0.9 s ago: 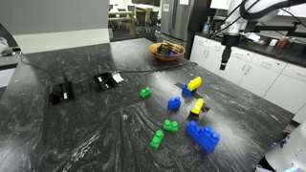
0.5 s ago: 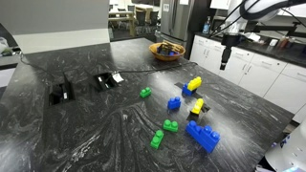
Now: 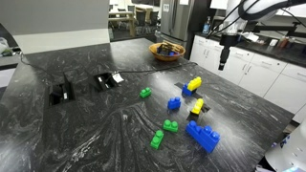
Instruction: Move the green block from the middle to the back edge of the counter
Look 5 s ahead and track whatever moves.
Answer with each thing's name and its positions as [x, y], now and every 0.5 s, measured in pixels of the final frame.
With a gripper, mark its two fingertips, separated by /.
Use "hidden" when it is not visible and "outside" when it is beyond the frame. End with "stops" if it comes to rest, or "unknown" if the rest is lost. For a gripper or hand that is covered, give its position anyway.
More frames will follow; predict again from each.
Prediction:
gripper: [221, 65]/[221, 70] [204, 60]/[203, 68] [191, 59]/[189, 69] [189, 59]/[188, 68] [163, 64]/[165, 74] [146, 71]/[153, 80] [146, 71]/[153, 80] [144, 82]/[152, 91] [141, 87]/[150, 95] stops

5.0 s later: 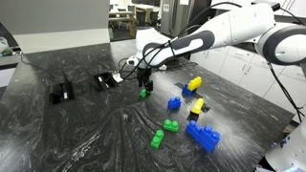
green toy block: [145, 92] [145, 92] [145, 92] [150, 80] [164, 74] [187, 77] [211, 86] [226, 97] [224, 108] [216, 108] [215, 107]
gripper: [141, 87]/[148, 95] [141, 90]/[147, 96] [141, 91]/[144, 93] [141, 81]/[143, 84] [160, 69]/[160, 72] [183, 76]/[181, 79] [208, 82]/[206, 84] [226, 92]/[221, 94] [225, 106]/[219, 107] [216, 103]/[209, 103] [217, 97]/[203, 97]

